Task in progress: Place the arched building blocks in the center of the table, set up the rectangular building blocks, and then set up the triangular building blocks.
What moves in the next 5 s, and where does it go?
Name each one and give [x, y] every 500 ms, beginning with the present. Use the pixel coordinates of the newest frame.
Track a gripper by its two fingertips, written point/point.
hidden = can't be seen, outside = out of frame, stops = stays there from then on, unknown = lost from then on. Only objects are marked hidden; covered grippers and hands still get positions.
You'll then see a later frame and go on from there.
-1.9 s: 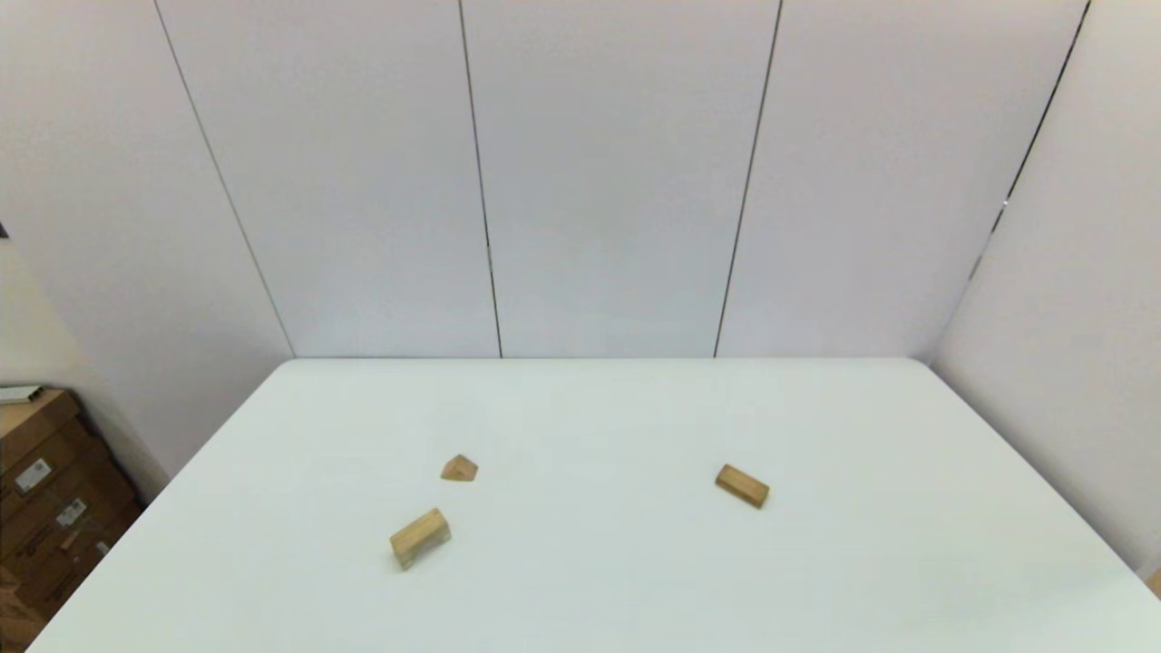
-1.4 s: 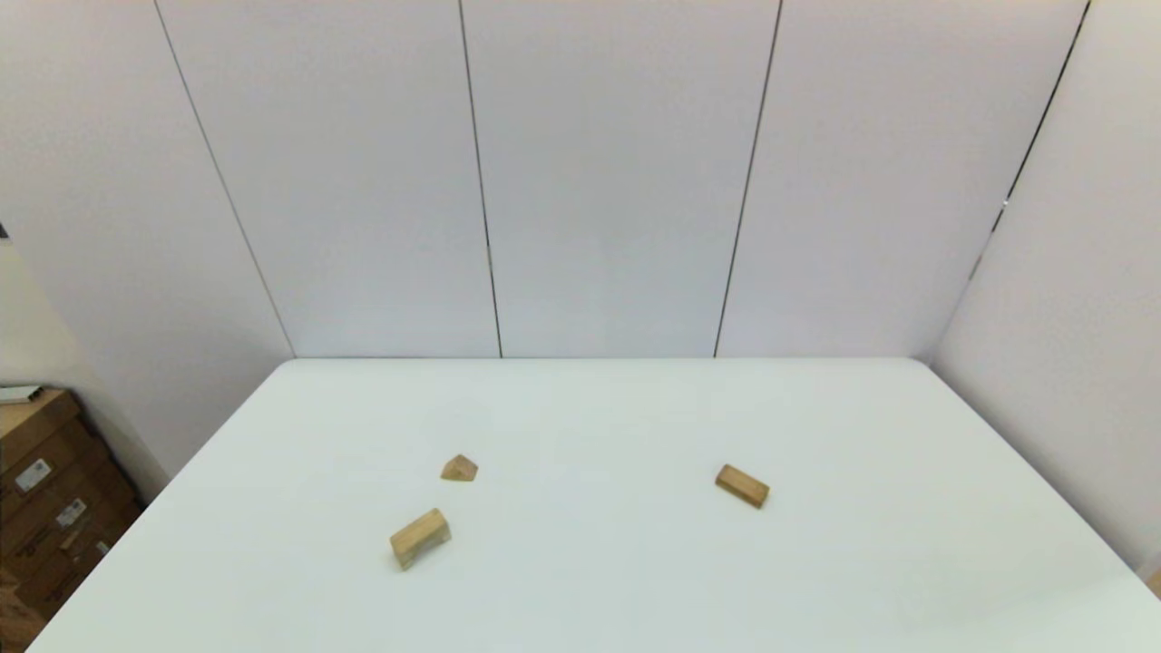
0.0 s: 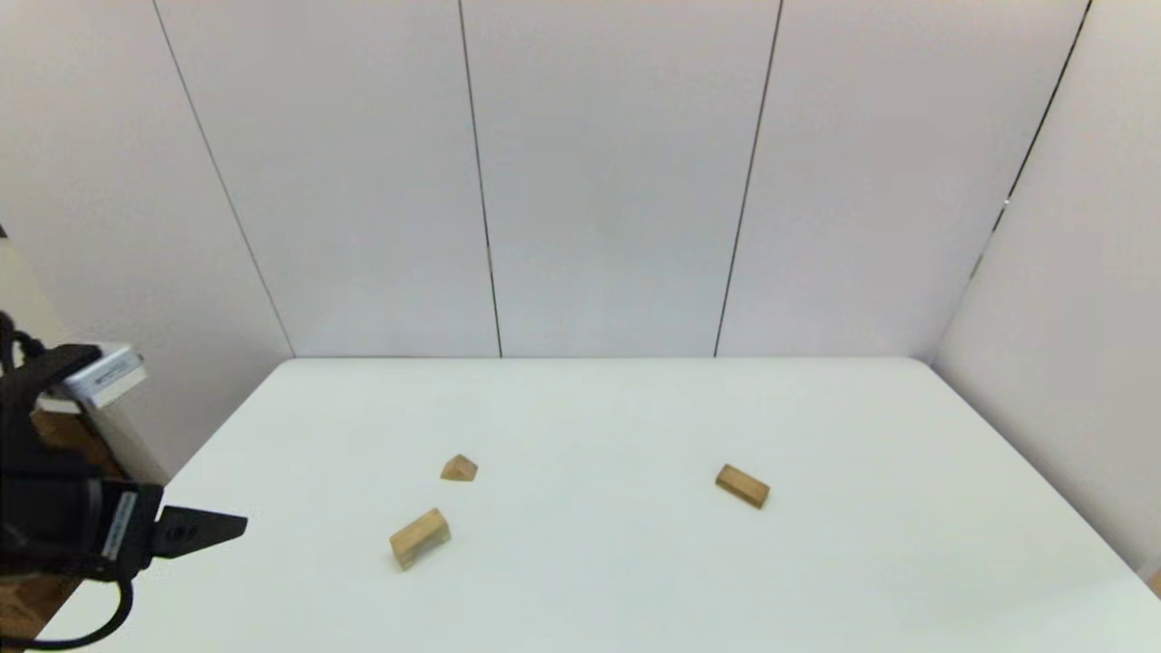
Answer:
arched wooden block: [421, 539] [421, 539] [421, 539] [421, 539] [421, 539] [421, 539] [421, 539] [422, 539] [423, 539] [442, 519] [479, 493]
robot's left gripper: [134, 508]/[242, 517] [244, 487]/[330, 503] [341, 510]/[405, 553] [368, 508]/[420, 559] [399, 510]/[448, 563] [395, 511]/[443, 565] [398, 506]/[446, 559] [398, 509]/[440, 554] [413, 528]/[425, 541] [428, 517]/[439, 531] [470, 479]/[478, 497]

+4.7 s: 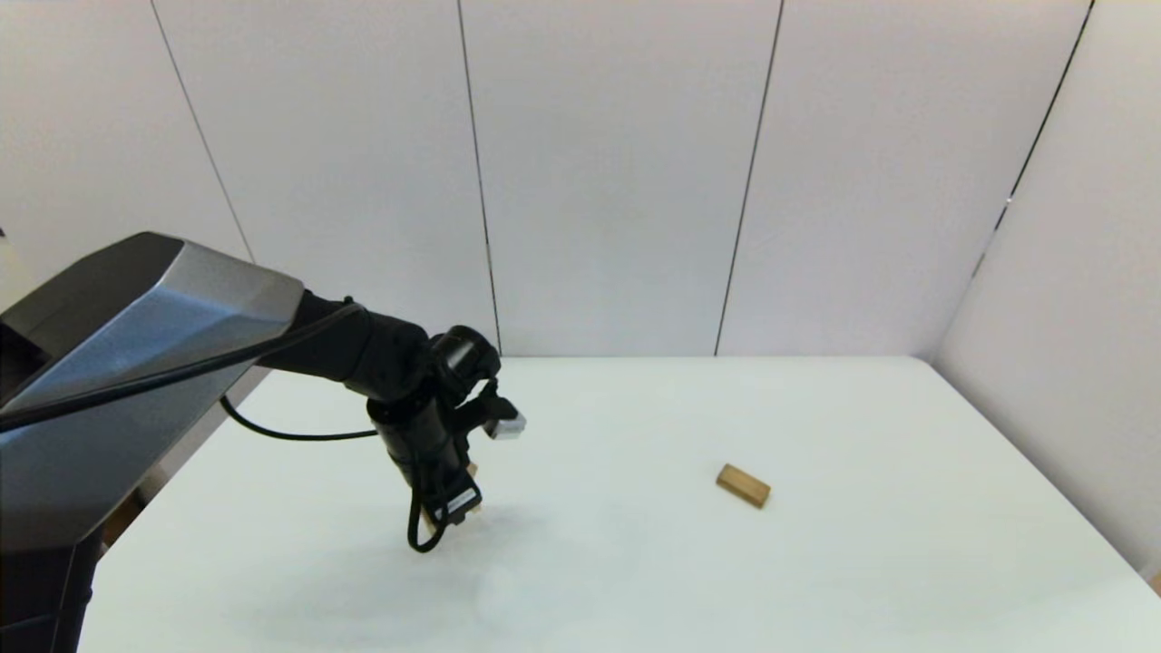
arched wooden block: [452, 510] [503, 479] [571, 517] [604, 538] stops
robot's left gripper: [446, 500]/[456, 515] [497, 470]/[504, 489] [571, 507]/[574, 528] [606, 529]/[608, 551] [614, 533]/[616, 555] [617, 534]/[619, 556] [616, 534]/[617, 555] [610, 535]/[611, 556] [606, 535]/[607, 556] [606, 519]/[608, 568] [603, 488]/[608, 557]

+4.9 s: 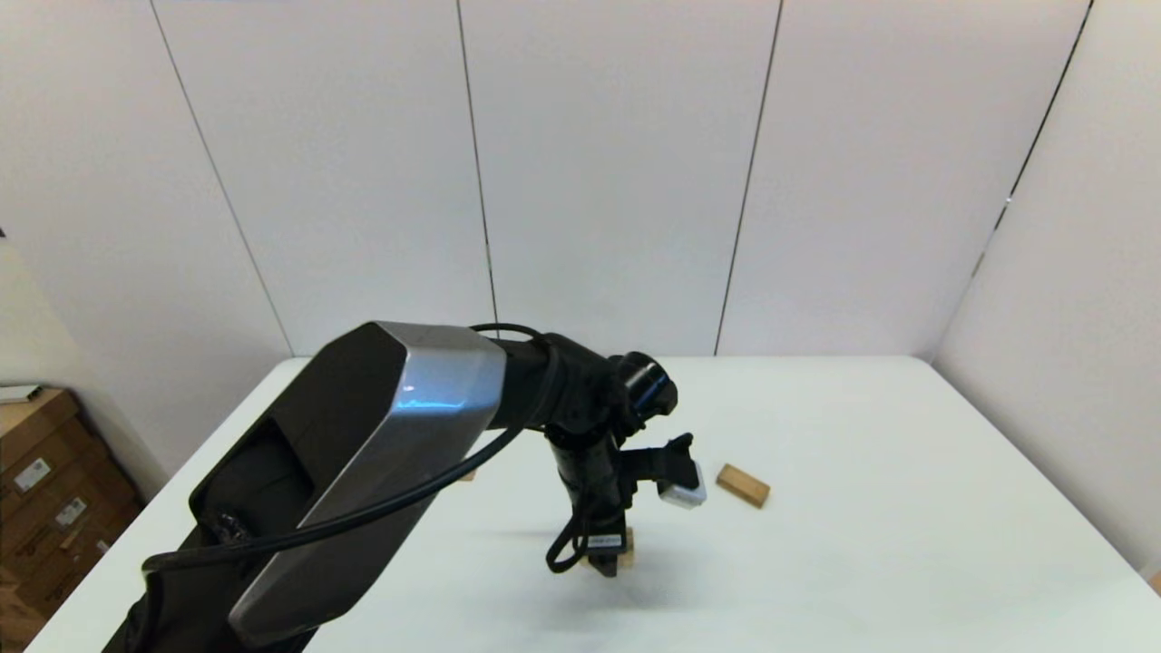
robot's left gripper: [605, 497]/[609, 565] [533, 395]/[549, 470] [275, 280]/[347, 351] outside/[79, 459] outside outside outside outside outside outside outside

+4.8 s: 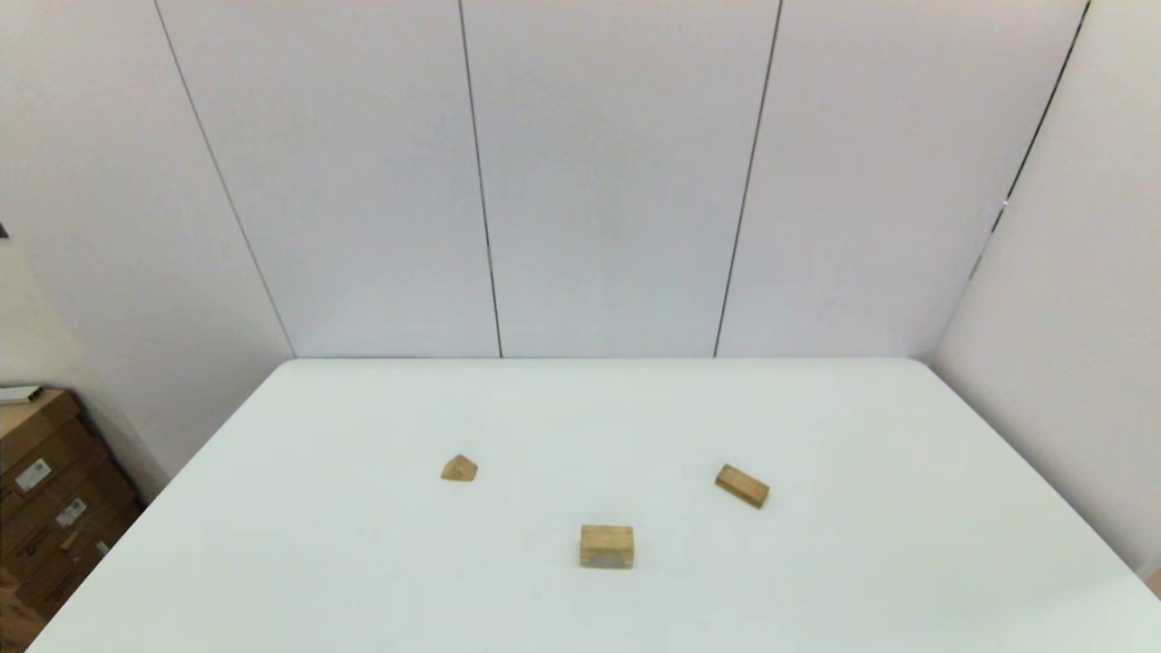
robot's right gripper: outside outside outside outside outside outside outside outside [1046, 588]/[1152, 569] [937, 536]/[1029, 526] [888, 547]/[965, 524]

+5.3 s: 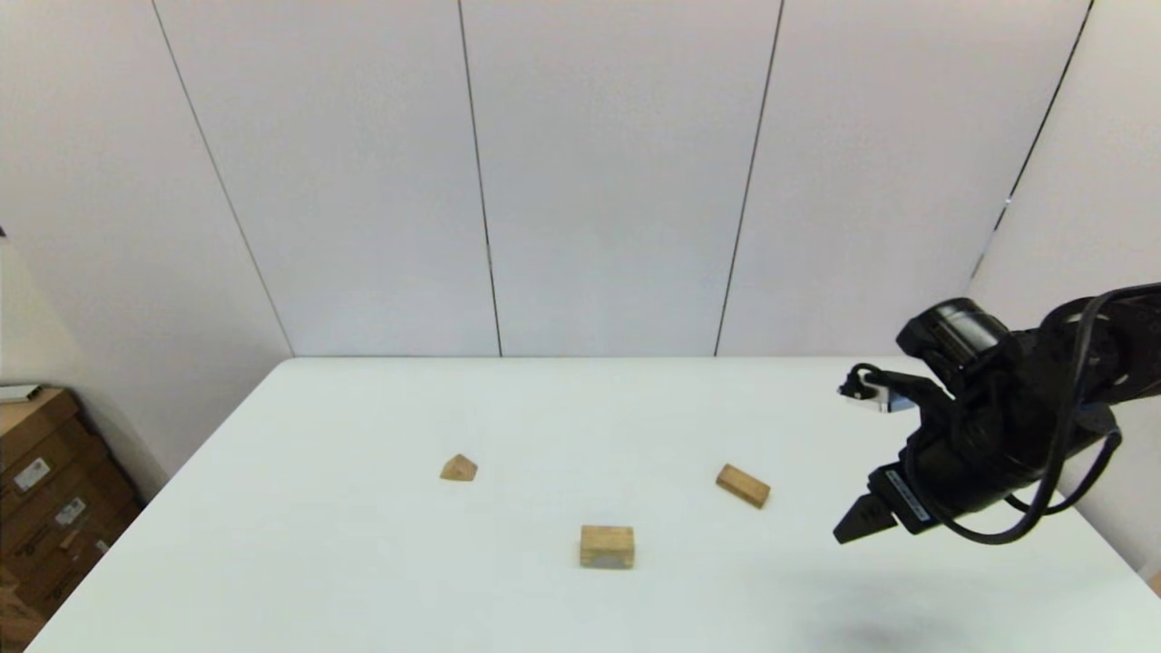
robot's right gripper: [846, 537]/[916, 512] [789, 524]/[846, 491] [759, 518]/[804, 478] [740, 505]/[781, 464] [723, 503]/[762, 462] [722, 505]/[759, 464] [723, 509]/[759, 467] [725, 512]/[761, 469] [725, 514]/[759, 471] [737, 499]/[750, 482] [739, 490]/[747, 480]

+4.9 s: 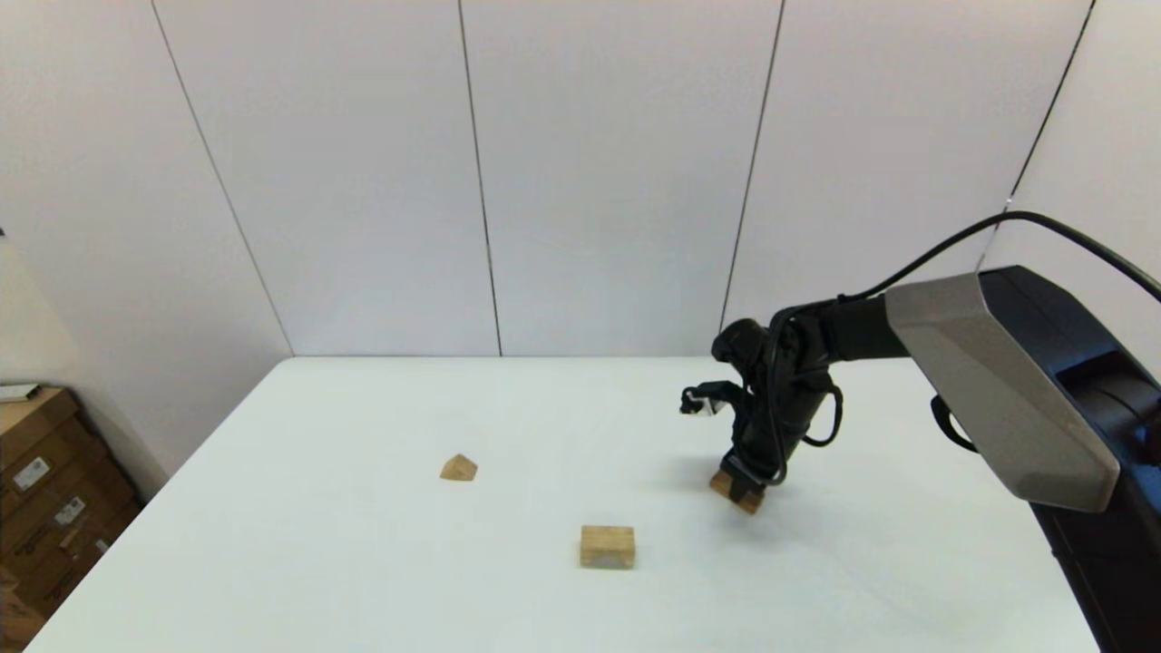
rectangular wooden block: [737, 492] [724, 464] [685, 486] [660, 527] [653, 550] [639, 558] [631, 552] [619, 542] [615, 542] [612, 537] [610, 533]
robot's right gripper: [739, 494]/[747, 484] [735, 466]/[742, 455] [688, 486]/[694, 472] [666, 536]/[669, 517] [661, 559]/[660, 539] [645, 564]/[644, 544] [636, 557]/[635, 537] [623, 548]/[622, 528] [620, 548]/[619, 528] [618, 542]/[617, 522] [614, 538]/[614, 519]

